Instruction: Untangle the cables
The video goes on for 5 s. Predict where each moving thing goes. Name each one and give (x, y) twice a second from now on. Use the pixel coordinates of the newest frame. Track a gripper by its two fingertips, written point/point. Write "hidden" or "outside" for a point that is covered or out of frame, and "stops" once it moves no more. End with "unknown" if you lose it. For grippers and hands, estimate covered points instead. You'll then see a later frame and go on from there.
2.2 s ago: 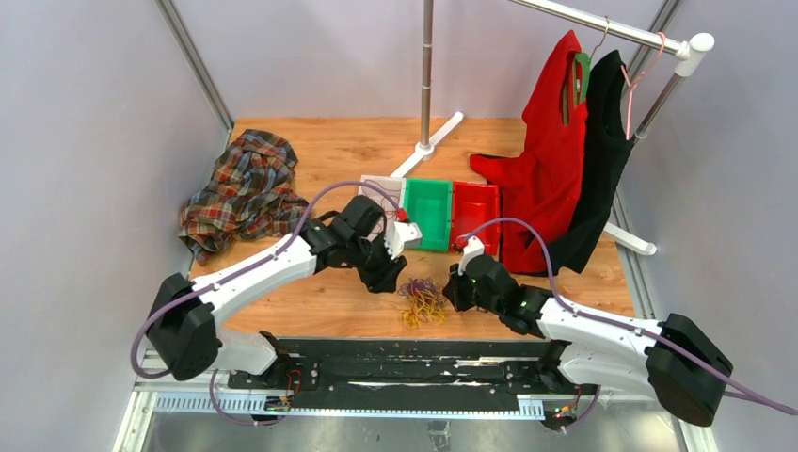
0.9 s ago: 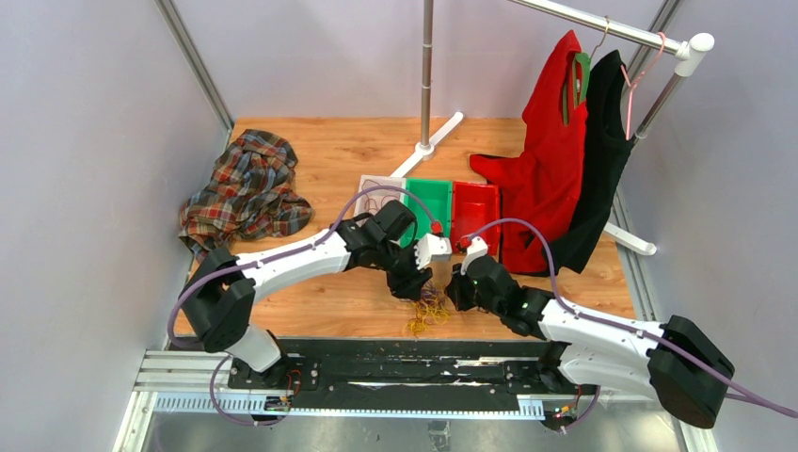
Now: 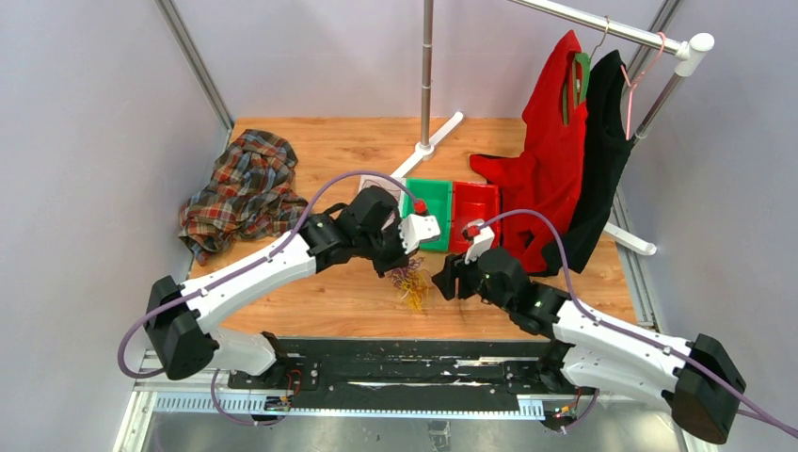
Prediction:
tangled cable bundle: (410, 282) (400, 272) (397, 277) (394, 277) (400, 284) (412, 293) (417, 297) stops
purple cable: (405, 273) (397, 267) (393, 273) (390, 272) (394, 264) (393, 227) (365, 161) (312, 108) (288, 51) (387, 155) (427, 161)
yellow cable: (413, 287) (402, 275) (400, 281) (397, 280) (400, 282) (412, 289) (417, 291) stops
yellow cable: (413, 287) (402, 275) (400, 281) (397, 280) (400, 284) (412, 292) (417, 293) stops
robot's left gripper: (408, 264)/(408, 264) (404, 252)/(404, 252) (399, 253)/(399, 253) (399, 252)/(399, 252) (399, 241)/(399, 241) (373, 170)/(373, 170) (322, 77)/(322, 77) outside (253, 5)/(253, 5) (359, 121)/(359, 121) (418, 127)/(418, 127)
robot's right gripper: (434, 277)/(451, 270) (399, 266)/(419, 250) (399, 253)/(418, 242) (390, 249)/(408, 240) (395, 262)/(406, 257) (407, 278)/(415, 274) (408, 288)/(423, 282) (411, 292)/(425, 287) (403, 286)/(425, 275) (403, 255)/(427, 240) (417, 233)/(443, 223)

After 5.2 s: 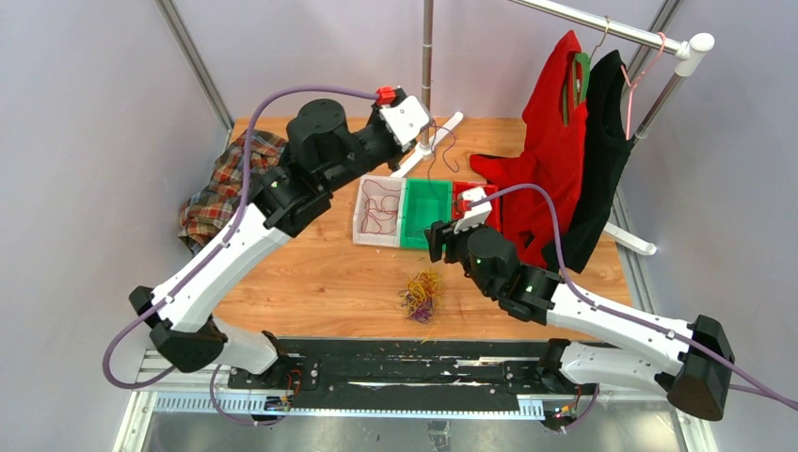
purple cable: (439, 162) (477, 150) (475, 193) (470, 212) (467, 222) (467, 225) stops
yellow cable: (421, 290) (421, 290) (421, 290) (421, 290) (421, 290) (421, 290) (421, 290) (421, 290) (421, 290) (420, 286) (411, 275)
robot's left gripper: (430, 120)/(430, 120) (469, 99)/(469, 99) (477, 128)/(477, 128) (467, 151)/(467, 151) (469, 178)/(469, 178) (474, 194)/(474, 194) (448, 191)/(462, 215) (413, 240)/(420, 259) (415, 261)/(425, 274) (421, 271)/(421, 271) (416, 249)/(416, 249)
robot's right gripper: (427, 229)/(452, 220) (468, 211)/(489, 209) (475, 218)/(492, 217) (492, 225)/(510, 227) (504, 230)/(520, 232) (503, 232)/(519, 234) (499, 232)/(516, 234) (484, 238)/(498, 238) (477, 241)/(489, 240) (469, 242)/(481, 241) (431, 253)/(452, 243)

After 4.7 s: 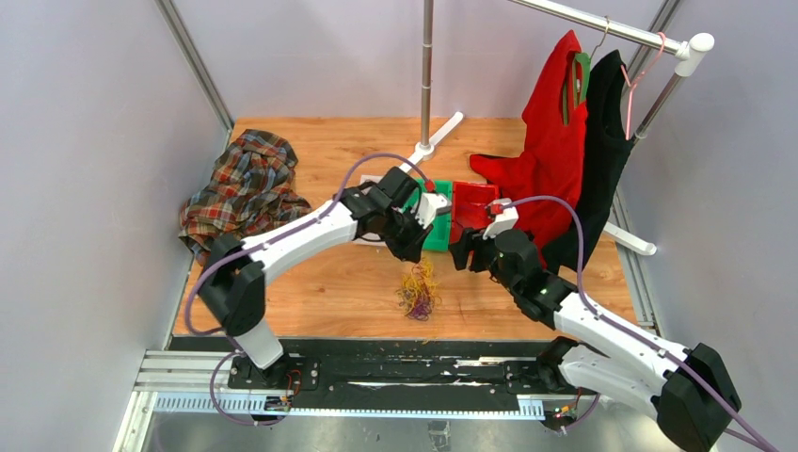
tangled cable bundle: (418, 291) (404, 279) (406, 281) (420, 308) (417, 294) (412, 282) (402, 279) (389, 279) (396, 274) (404, 277) (408, 293)
yellow cable: (418, 281) (404, 269) (406, 270) (418, 250) (411, 215) (396, 173) (395, 177) (400, 197) (402, 203) (390, 180) (362, 115)
yellow cable: (416, 287) (404, 275) (408, 278) (422, 304) (422, 286) (417, 272) (405, 271) (391, 272) (398, 269) (414, 275) (418, 297)
robot's left gripper: (419, 260)/(419, 260) (414, 251)/(414, 251) (415, 252)/(415, 252) (419, 212)/(419, 212) (400, 150)/(400, 150) (368, 85)/(368, 85) (382, 133)/(382, 133) (387, 143)/(387, 143) (389, 149)/(389, 149) (377, 136)/(377, 136) (356, 71)/(356, 71)
robot's right gripper: (450, 245)/(473, 240) (417, 262)/(437, 248) (406, 253)/(423, 245) (424, 278)/(436, 274) (435, 285)/(445, 282) (435, 284)/(451, 279) (423, 252)/(448, 237) (390, 238)/(413, 216) (369, 230)/(388, 210) (375, 242)/(377, 240) (392, 272)/(394, 271)

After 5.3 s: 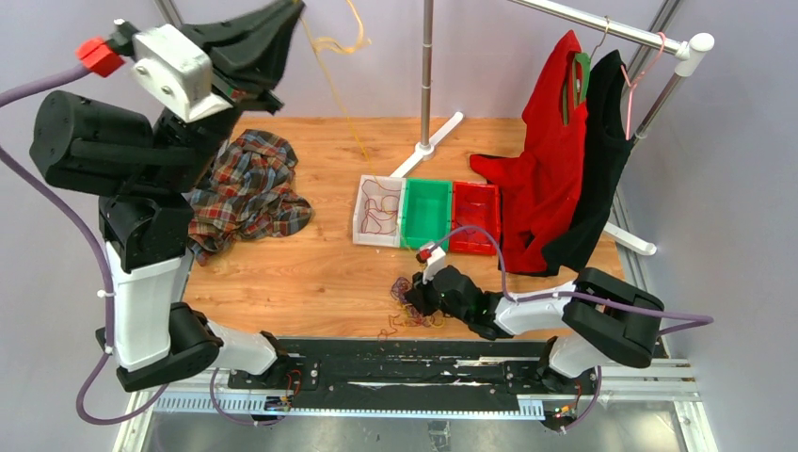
yellow cable: (345, 77) (279, 72) (316, 114) (416, 138) (441, 136) (436, 160) (433, 188) (432, 211) (432, 217) stops
robot's left gripper: outside outside outside (411, 52)/(411, 52) (444, 55)/(444, 55) (439, 57)/(439, 57) (436, 116)/(436, 116) (414, 147)/(414, 147) (420, 178)/(420, 178) (425, 203)/(426, 208) (424, 173)/(434, 204)
robot's right gripper: (405, 295)/(407, 293) (406, 298)/(411, 295) (406, 284)/(417, 277) (438, 292)/(443, 290) (447, 292)/(452, 290) (448, 292)/(452, 290) (451, 291)/(456, 290) stops

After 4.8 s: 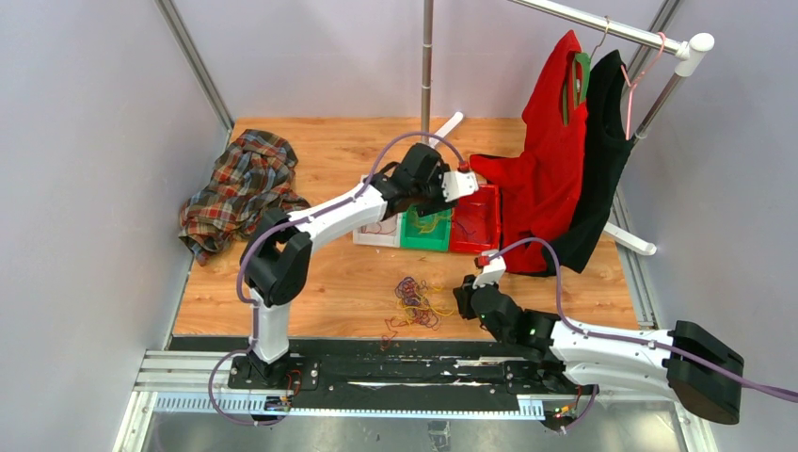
tangled cable bundle: (415, 306) (415, 306) (414, 304) (415, 302) (412, 292) (400, 279) (392, 276) (393, 275) (396, 283) (403, 297) (407, 304)
yellow cable: (426, 307) (428, 299) (432, 280) (432, 265) (426, 252) (417, 256) (408, 240) (401, 240) (392, 234) (375, 175) (369, 138)
robot's left gripper: (433, 186)/(438, 204) (418, 199)/(424, 232) (412, 251)/(414, 283) (414, 266)/(425, 289) (419, 262)/(419, 262) (403, 244)/(403, 244) (400, 218)/(400, 218) (398, 216)/(398, 216) (395, 206)/(395, 206) (384, 137)/(384, 137) (351, 48)/(351, 48)
robot's right gripper: (455, 289)/(458, 288) (449, 280)/(450, 279) (433, 264)/(433, 264) (422, 255)/(423, 255) (422, 253)/(427, 251) (418, 268)/(435, 255) (408, 281)/(425, 260) (375, 265)/(390, 238) (370, 258)/(376, 250) (390, 281)/(393, 277) (396, 296)/(404, 288)

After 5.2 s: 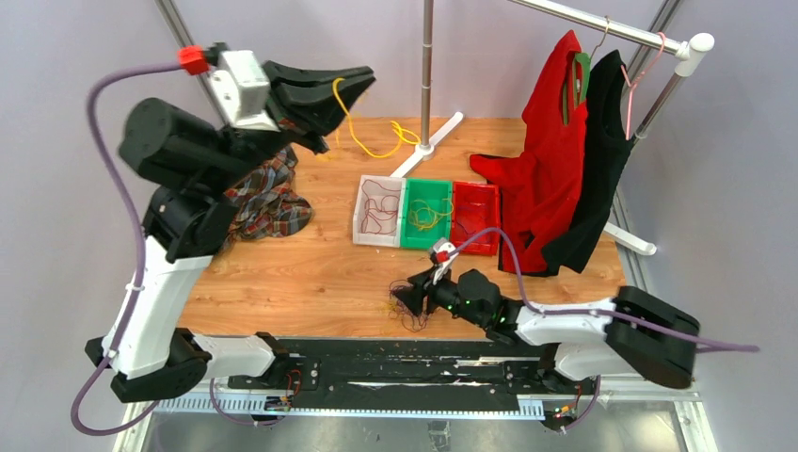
yellow cable: (369, 132) (419, 166) (448, 175) (450, 182) (441, 199) (432, 215) stops
robot's left gripper: (373, 70)/(373, 70) (420, 148)/(420, 148) (449, 157)/(449, 157) (443, 160)/(443, 160) (417, 189)/(417, 190) (425, 198)/(426, 198) (426, 184)/(431, 213) (420, 202)/(419, 231) (428, 206)/(431, 222) (425, 206)/(430, 222) (417, 170)/(431, 203)
robot's right gripper: (394, 291)/(406, 279) (429, 265)/(445, 257) (454, 263)/(470, 259) (463, 258)/(480, 256) (462, 258)/(479, 255) (464, 256)/(481, 254) (466, 255)/(482, 253) (465, 256)/(481, 254) (464, 258)/(478, 255) (465, 258)/(479, 256) (443, 274)/(464, 266)

